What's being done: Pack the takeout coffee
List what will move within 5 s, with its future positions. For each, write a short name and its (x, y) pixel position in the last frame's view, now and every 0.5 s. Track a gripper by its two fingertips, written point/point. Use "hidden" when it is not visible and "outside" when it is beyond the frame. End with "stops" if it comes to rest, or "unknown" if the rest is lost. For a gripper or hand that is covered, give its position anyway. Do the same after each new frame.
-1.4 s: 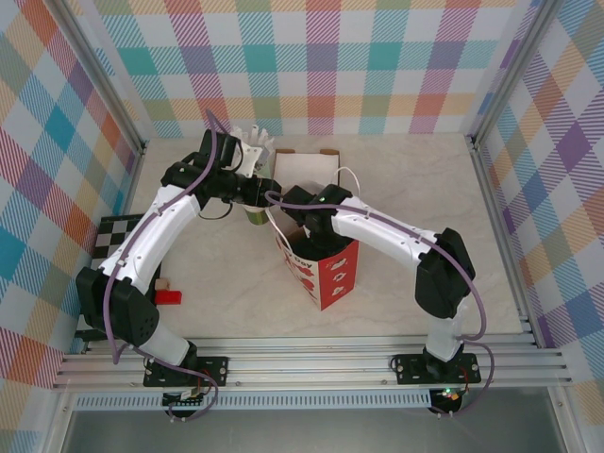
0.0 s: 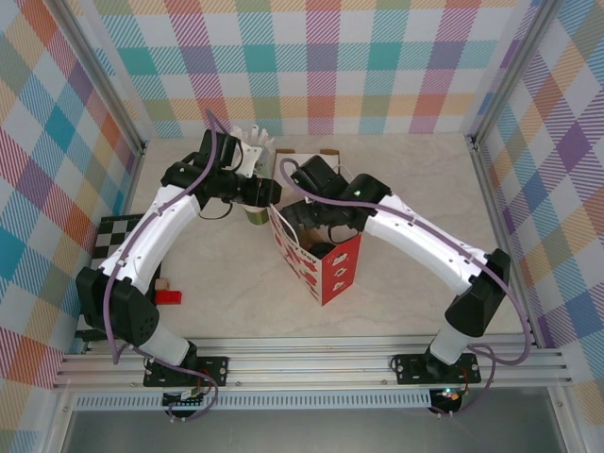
red and white paper bag: (314, 242) (314, 242) (314, 242) (314, 242) (314, 242) (314, 242) (322, 234) (339, 226) (358, 214) stops
robot's left gripper: (262, 192)/(279, 195) (262, 192)/(280, 195) (257, 179)/(278, 184) (247, 173)/(280, 169) (273, 163)/(297, 176) (282, 179)/(293, 188) (285, 186)/(286, 187) (302, 201)/(302, 201) (319, 186)/(319, 186) (317, 187)/(321, 186) (260, 163)/(291, 157)
robot's right gripper: (290, 220)/(325, 206) (283, 205)/(318, 189) (306, 180)/(343, 165) (354, 224)/(388, 237) (351, 231)/(368, 247) (347, 237)/(356, 247) (356, 228)/(356, 228) (386, 194)/(387, 194) (394, 184)/(395, 184) (396, 189)/(399, 189) (392, 178)/(419, 182)

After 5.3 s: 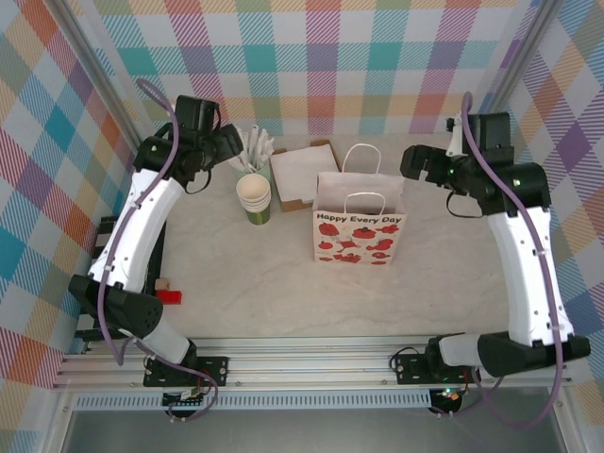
red and white paper bag: (359, 216) (359, 216) (359, 216) (359, 216) (359, 216) (359, 216) (360, 218) (364, 221) (367, 222) (344, 224) (322, 226)
white wrapped straw: (243, 153) (243, 153) (241, 153) (244, 153) (274, 161) (310, 183) (311, 196) hidden hidden hidden hidden
robot's left gripper: (200, 153)/(231, 140) (225, 153)/(236, 150) (228, 148)/(228, 148) (214, 132)/(214, 132) (230, 144)/(230, 144) (301, 160)/(301, 160) (323, 190)/(323, 190) (340, 183)/(362, 214) (293, 178)/(328, 190) (285, 204)/(317, 208) (257, 209)/(277, 209)
robot's right gripper: (409, 161)/(450, 169) (421, 170)/(462, 179) (421, 172)/(462, 182) (417, 173)/(458, 182) (409, 176)/(448, 185) (404, 177)/(442, 186) (395, 182)/(430, 191) (385, 192)/(417, 202) (393, 204)/(409, 208) (385, 210)/(390, 211) (347, 217)/(351, 217)

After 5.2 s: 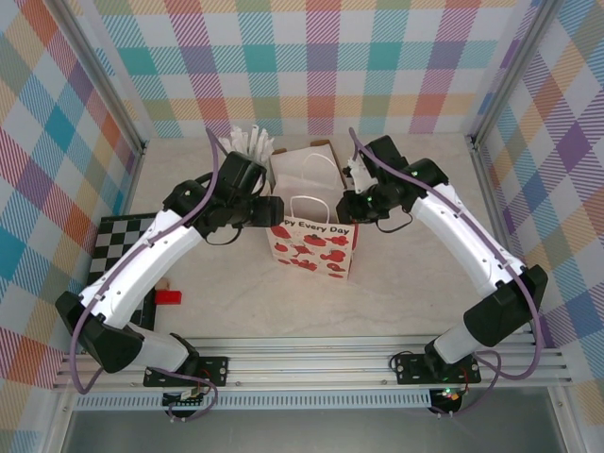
red and white paper bag: (312, 226) (312, 225) (308, 226) (299, 226) (290, 226) (281, 226) (265, 228) (248, 230) stops
robot's left gripper: (253, 210)/(276, 211) (272, 195)/(280, 196) (250, 212)/(256, 213) (251, 189)/(273, 191) (265, 189)/(268, 190) (232, 202)/(232, 202) (210, 209)/(210, 209) (195, 212)/(195, 212) (179, 211)/(212, 205) (175, 218)/(214, 210) (180, 220)/(218, 212)
robot's right gripper: (340, 217)/(345, 217) (346, 218)/(350, 218) (339, 219)/(343, 219) (338, 219)/(341, 219) (338, 219)/(341, 219) (322, 219)/(325, 219) (311, 194)/(331, 192) (330, 178)/(353, 182) (310, 171)/(334, 173) (316, 184)/(337, 184) (322, 189)/(327, 189)

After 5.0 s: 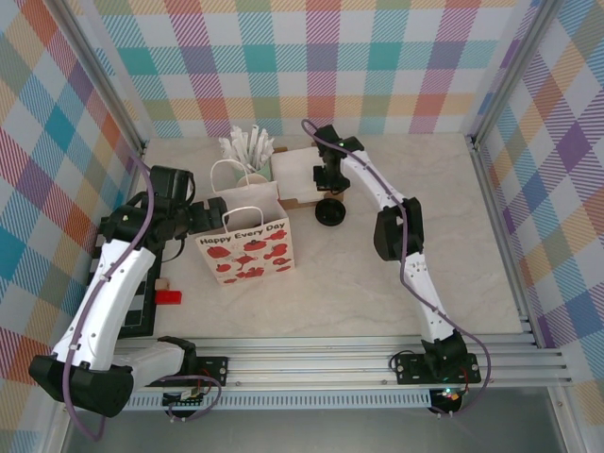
white paper napkin: (304, 174) (313, 153) (322, 133) (325, 119) (303, 129) (281, 140) (266, 143) (251, 147) (221, 163) (212, 176) (215, 189)
robot's left gripper: (180, 220)/(218, 212) (192, 220)/(228, 212) (198, 222)/(233, 214) (205, 213)/(239, 207) (191, 192)/(228, 201) (239, 136)/(261, 175) (267, 137)/(274, 180) (265, 169)/(265, 169) (226, 180)/(227, 180) (224, 178)/(225, 178) (216, 184)/(216, 184)
robot's right gripper: (322, 189)/(328, 189) (323, 185)/(326, 185) (324, 180)/(324, 180) (338, 128)/(339, 128) (338, 130)/(338, 130) (294, 152)/(294, 152) (266, 163)/(266, 163) (256, 169)/(256, 159) (276, 217)/(279, 175) (259, 228)/(258, 206) (263, 234)/(261, 219)

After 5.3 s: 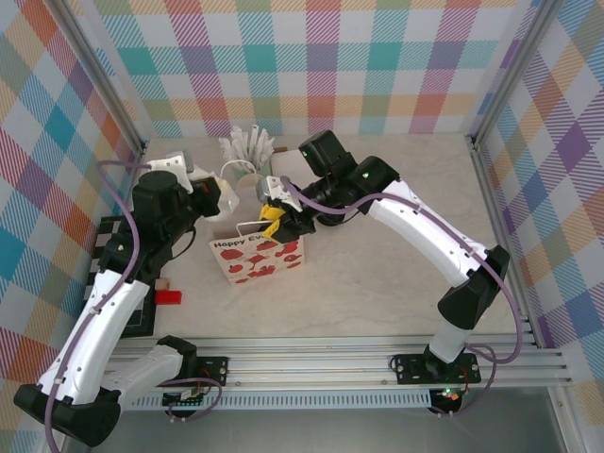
red and white paper bag: (256, 232) (256, 232) (256, 232) (256, 232) (256, 232) (256, 232) (256, 232) (256, 232) (257, 233) (262, 235) (269, 235)
white paper napkin: (213, 192) (218, 193) (222, 191) (225, 187) (225, 188) (224, 190) (224, 190) (223, 191) (224, 193) (234, 195) (245, 195)
robot's left gripper: (214, 181)/(214, 181) (236, 197)/(236, 197) (211, 203)/(243, 210) (178, 194)/(218, 193) (178, 194)/(201, 191) (191, 204)/(203, 203) (195, 206)/(206, 205) (197, 207)/(207, 207) (196, 207)/(207, 207) (155, 209)/(196, 198) (158, 210)/(199, 197)
robot's right gripper: (264, 237)/(261, 225) (265, 236)/(262, 224) (264, 235)/(261, 213) (273, 208)/(283, 168) (256, 167)/(278, 148) (232, 189)/(254, 175) (253, 192)/(277, 177) (234, 196)/(251, 180) (239, 191)/(239, 191) (258, 190)/(258, 190) (275, 188)/(275, 188)

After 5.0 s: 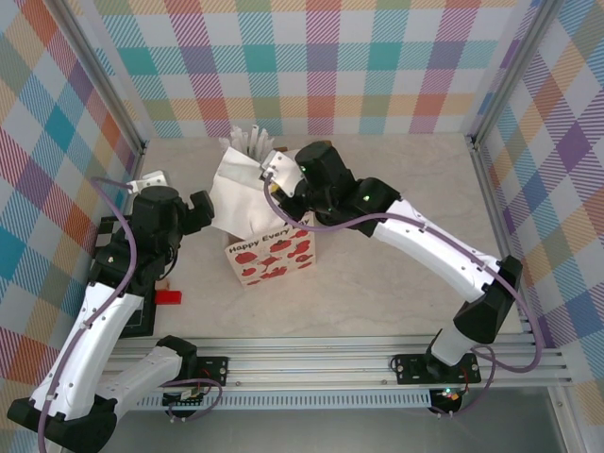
white paper napkin: (245, 195) (252, 200) (249, 207) (243, 213) (242, 216) (245, 218) (247, 217) (250, 223) stops
robot's left gripper: (158, 210)/(199, 197) (173, 211)/(212, 199) (181, 211)/(214, 200) (166, 217)/(203, 200) (172, 218)/(207, 201) (177, 219)/(212, 203) (177, 220)/(212, 202) (192, 221)/(224, 205) (202, 219)/(224, 210) (205, 219)/(225, 212) (214, 216)/(223, 213)
robot's right gripper: (275, 188)/(275, 188) (281, 186)/(281, 186) (269, 208)/(269, 207) (258, 217)/(259, 217) (257, 213)/(266, 201) (247, 217)/(252, 208) (253, 207)/(254, 207) (258, 223)/(260, 222) (258, 223)/(267, 217) (258, 225)/(271, 217) (262, 218)/(266, 215)

